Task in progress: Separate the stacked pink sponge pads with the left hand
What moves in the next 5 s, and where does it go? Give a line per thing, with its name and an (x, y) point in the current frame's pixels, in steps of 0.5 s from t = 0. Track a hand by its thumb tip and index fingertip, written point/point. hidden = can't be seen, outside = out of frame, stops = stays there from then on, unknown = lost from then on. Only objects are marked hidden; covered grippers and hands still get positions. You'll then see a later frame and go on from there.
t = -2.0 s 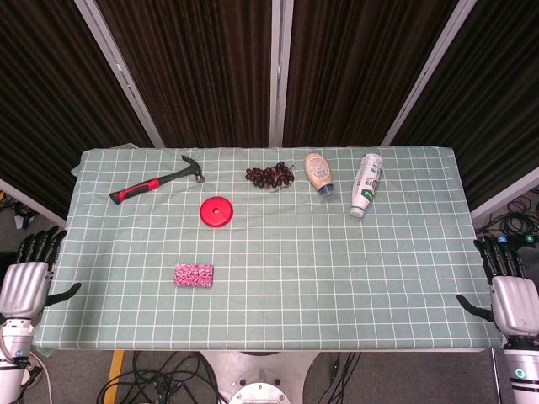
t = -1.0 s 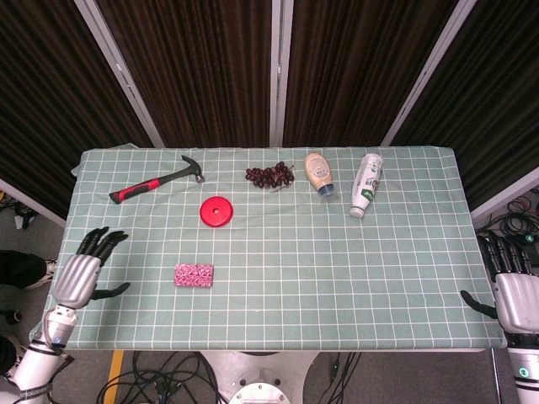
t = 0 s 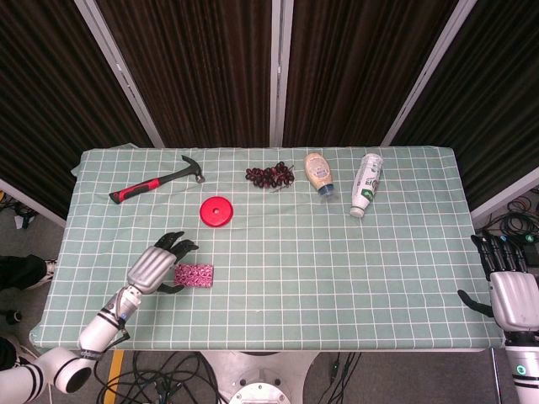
pink patterned pad: (192, 275) (192, 275) (192, 275) (192, 275) (192, 275) (192, 275) (194, 273) (192, 270) (178, 259) (165, 248) (163, 246)
left robot hand: (184, 286)/(198, 247) (192, 289)/(205, 257) (190, 290)/(202, 259) (189, 290)/(200, 260) (192, 289)/(202, 260) (195, 288)/(204, 261) (195, 285)/(202, 261) (193, 282)/(197, 259) (178, 272)/(183, 247) (164, 260)/(169, 227) (172, 264)/(178, 227)

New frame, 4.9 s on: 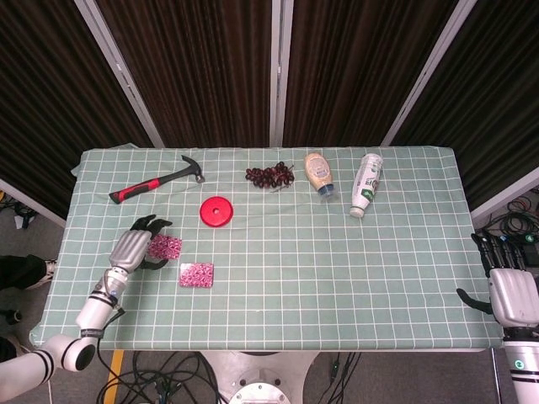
pink patterned pad: (196, 275) (196, 275) (196, 275) (196, 275) (196, 275) (196, 275) (196, 275) (196, 275) (196, 275) (196, 274) (200, 262)
left robot hand: (168, 259)/(172, 223) (188, 281)/(198, 242) (199, 290)/(208, 253) (198, 290)/(205, 256) (197, 290)/(205, 258) (197, 288)/(204, 258) (197, 289)/(205, 258) (197, 289)/(204, 261) (197, 287)/(202, 262) (198, 285)/(202, 263) (202, 274)/(206, 252)

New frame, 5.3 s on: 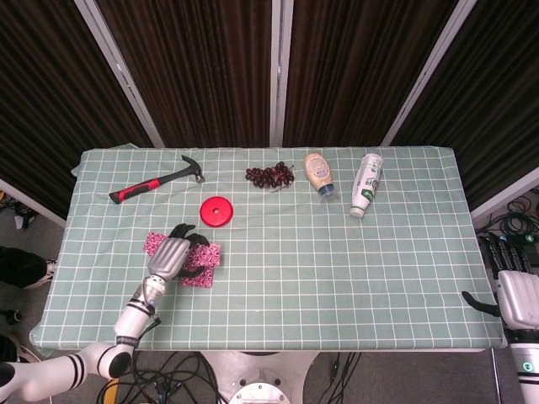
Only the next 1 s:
pink patterned pad: (203, 255) (218, 249) (221, 248)
left robot hand: (204, 268)/(209, 245) (217, 260)/(221, 229) (188, 259)/(191, 220)

